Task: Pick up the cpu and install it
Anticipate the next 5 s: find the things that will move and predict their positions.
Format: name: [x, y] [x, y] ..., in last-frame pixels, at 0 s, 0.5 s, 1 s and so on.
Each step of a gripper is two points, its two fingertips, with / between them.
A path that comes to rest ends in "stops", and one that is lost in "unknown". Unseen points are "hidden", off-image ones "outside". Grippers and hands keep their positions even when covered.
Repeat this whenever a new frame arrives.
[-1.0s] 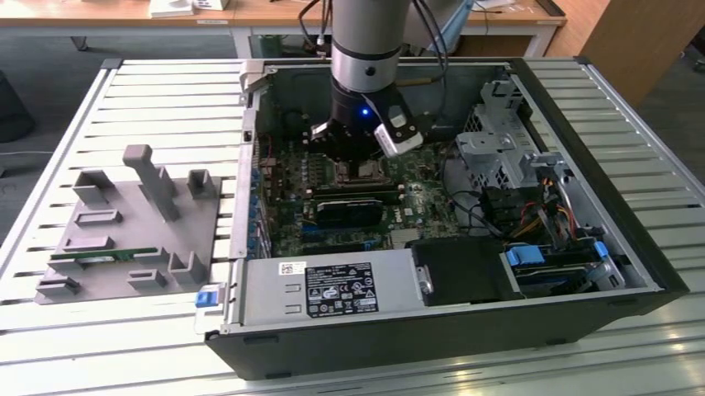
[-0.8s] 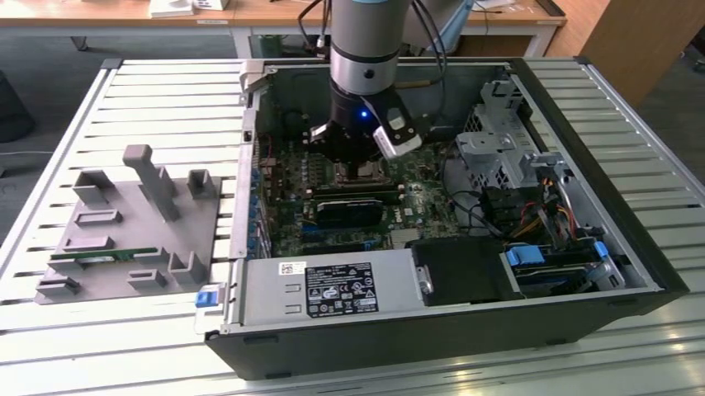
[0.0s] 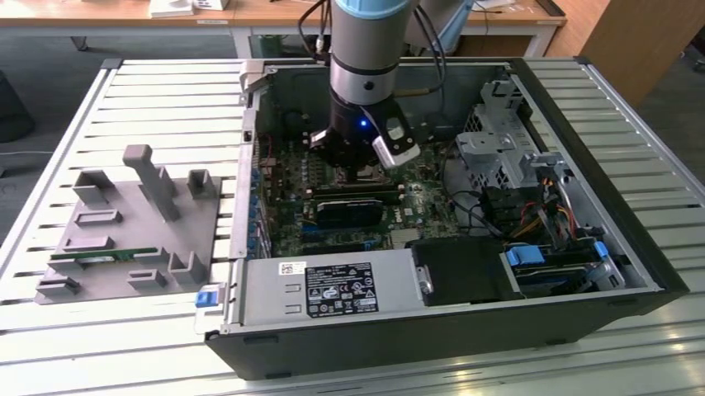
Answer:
gripper: [351, 185]/[351, 185] [349, 184]/[349, 184] [348, 187]/[348, 187] [346, 187]/[346, 187] [344, 188]/[344, 188] [343, 189]/[343, 189] [342, 191]/[342, 191] [341, 190]/[340, 190] stops

